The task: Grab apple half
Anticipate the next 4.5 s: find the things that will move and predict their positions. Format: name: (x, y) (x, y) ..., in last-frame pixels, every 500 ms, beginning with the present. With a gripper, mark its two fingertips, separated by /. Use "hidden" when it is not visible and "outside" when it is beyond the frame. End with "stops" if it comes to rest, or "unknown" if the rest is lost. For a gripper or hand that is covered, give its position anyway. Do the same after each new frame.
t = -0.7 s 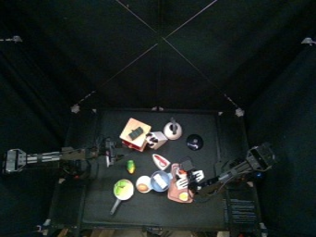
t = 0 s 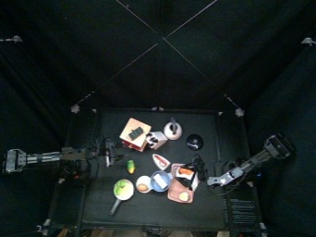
right gripper: (175, 178)/(181, 167) (178, 190)/(184, 178) (181, 201)/(188, 189) (181, 202)/(188, 190) (182, 202)/(188, 191) (182, 202)/(188, 191) stops

